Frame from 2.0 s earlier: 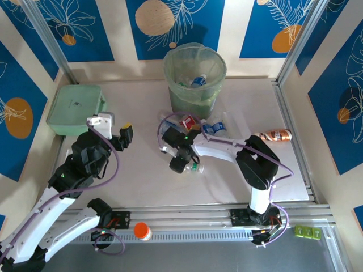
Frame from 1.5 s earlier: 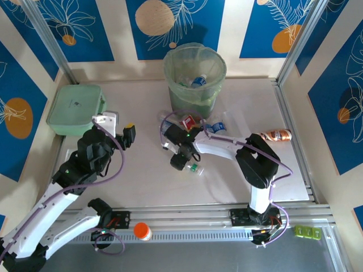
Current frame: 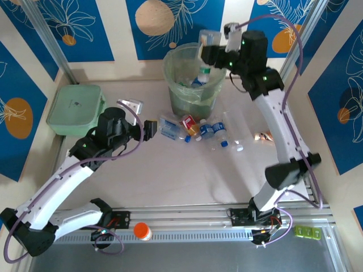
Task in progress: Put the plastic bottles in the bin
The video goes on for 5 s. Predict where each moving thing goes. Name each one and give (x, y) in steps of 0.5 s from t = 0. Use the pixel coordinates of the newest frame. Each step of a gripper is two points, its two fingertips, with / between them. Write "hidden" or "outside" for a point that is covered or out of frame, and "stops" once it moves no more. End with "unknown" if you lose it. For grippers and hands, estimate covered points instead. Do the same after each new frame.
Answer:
clear bottle with green neck band: (207, 54) (205, 58) (199, 71) (199, 81) stops
bottle with red and gold label: (191, 126) (191, 126) (191, 126) (191, 126) (191, 126) (191, 126) (191, 126) (191, 126) (191, 129) (191, 133) (186, 136)
robot's left gripper: (137, 116)/(154, 121) (137, 115)/(154, 120) (135, 115)/(153, 120) (135, 115)/(153, 119) (134, 116)/(152, 119) (138, 131)/(156, 125) (155, 138)/(167, 125) (159, 132)/(168, 119) (160, 134)/(168, 122) (163, 134)/(168, 125) (158, 133)/(164, 126)
robot's right gripper: (204, 50)/(215, 50) (201, 53)/(212, 53) (196, 70)/(208, 67) (191, 69)/(209, 65) (198, 71)/(214, 68) (211, 122)/(224, 121) (215, 124)/(228, 122) (222, 126)/(236, 125) stops

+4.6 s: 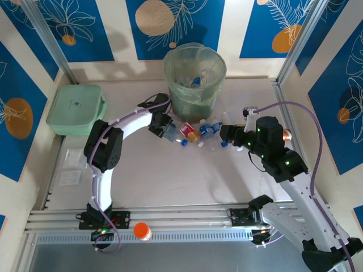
bottle with pale blue label and blue cap: (171, 133) (167, 131) (157, 120) (168, 107) (177, 99) (178, 101) (179, 97) (186, 86) (192, 75) (193, 77) (193, 79)
bottle with red and gold label: (191, 134) (185, 136) (180, 142) (180, 143) stops
robot's left gripper: (162, 134)/(168, 126) (157, 132)/(162, 124) (146, 116)/(152, 109) (153, 92)/(161, 86) (173, 90)/(179, 86) (171, 91)/(178, 86) (155, 88)/(171, 83) (129, 110)/(149, 113) (128, 121)/(148, 126) (124, 119)/(145, 124) (119, 120)/(142, 123)
robot's right gripper: (223, 126)/(237, 126) (222, 127)/(235, 126) (221, 127)/(234, 126) (215, 129)/(227, 127) (189, 107)/(202, 105) (174, 104)/(184, 101) (176, 94)/(184, 92) (194, 56)/(203, 56) (193, 74)/(202, 73) (190, 80)/(206, 78) (188, 58)/(206, 55)

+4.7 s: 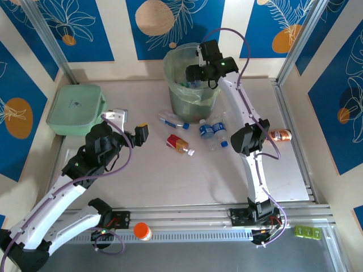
bottle with red and gold label: (179, 144) (179, 144) (179, 144) (179, 144) (179, 144) (179, 145) (178, 127) (193, 78) (193, 56) (189, 67) (188, 78)
robot's left gripper: (122, 119)/(145, 124) (121, 121)/(144, 123) (133, 145)/(152, 140) (134, 161)/(148, 153) (134, 160)/(148, 153) (135, 159)/(149, 152) (137, 139)/(151, 137) (136, 116)/(151, 115) (136, 116)/(152, 116) (137, 120)/(153, 120) (136, 120)/(153, 120)
robot's right gripper: (191, 76)/(207, 74) (184, 63)/(202, 58) (180, 128)/(194, 119) (175, 144)/(188, 136) (175, 149)/(186, 141) (177, 150)/(185, 144) (173, 139)/(180, 132) (187, 82)/(196, 80) (189, 47)/(197, 50) (186, 69)/(194, 72) (182, 73)/(196, 76)

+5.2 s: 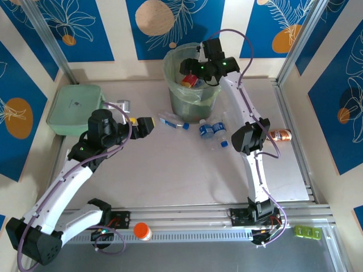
clear bottle with blue stripe and red logo: (172, 120) (172, 120) (172, 120) (172, 120) (172, 120) (172, 121) (172, 123) (169, 128) (165, 135) (162, 146) (161, 151)
robot's left gripper: (136, 120)/(153, 120) (134, 119)/(151, 117) (143, 127)/(156, 113) (154, 119)/(165, 103) (159, 121)/(168, 105) (160, 125)/(167, 113) (159, 125)/(165, 116) (157, 127)/(163, 119) (152, 135)/(160, 127) (149, 146)/(158, 139) (149, 149)/(161, 142)
robot's right gripper: (183, 70)/(198, 73) (193, 53)/(205, 54) (203, 81)/(216, 81) (220, 113)/(234, 112) (227, 118)/(241, 116) (225, 119)/(240, 118) (224, 119)/(239, 117) (224, 119)/(238, 118) (203, 128)/(216, 124) (183, 141)/(196, 138) (182, 145)/(195, 141)

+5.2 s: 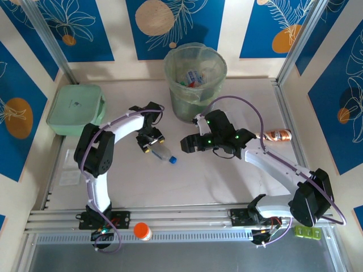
clear bottle with blue stripe and red logo: (160, 151) (159, 145) (159, 140) (158, 138) (162, 130) (181, 90) (199, 53) (203, 58) (203, 68) (203, 72) (203, 73)
robot's left gripper: (149, 150)/(159, 144) (150, 143)/(158, 138) (148, 132)/(156, 127) (147, 132)/(155, 126) (147, 131)/(161, 120) (133, 108)/(149, 106) (141, 113)/(158, 115) (143, 119)/(160, 122) (143, 118)/(161, 121) (142, 118)/(160, 120) (142, 125)/(159, 128)
robot's right gripper: (182, 145)/(195, 142) (180, 147)/(193, 143) (163, 135)/(177, 132) (156, 140)/(167, 138) (158, 139)/(165, 137) (171, 116)/(178, 115) (198, 57)/(208, 57) (200, 65)/(209, 67) (198, 72)/(213, 72) (202, 56)/(218, 57) (222, 93)/(234, 96)

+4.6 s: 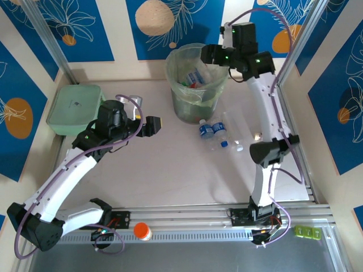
bottle with dark blue label and white cap: (208, 134) (208, 134) (208, 134) (208, 134) (206, 137) (204, 139) (197, 147) (202, 109) (207, 72) (209, 54) (208, 63)
robot's left gripper: (142, 118)/(160, 120) (142, 126)/(159, 128) (143, 126)/(159, 128) (142, 125)/(159, 128) (142, 125)/(159, 127) (141, 124)/(158, 127) (141, 125)/(157, 127) (139, 123)/(154, 126) (134, 123)/(150, 128) (134, 127)/(150, 132) (133, 127)/(150, 132)
robot's right gripper: (205, 54)/(221, 54) (220, 108)/(232, 111) (199, 140)/(213, 138) (200, 136)/(215, 133) (201, 141)/(215, 137) (201, 145)/(212, 141) (195, 154)/(205, 150) (187, 140)/(197, 133) (197, 70)/(209, 68) (205, 63)/(218, 61) (205, 68)/(220, 63)

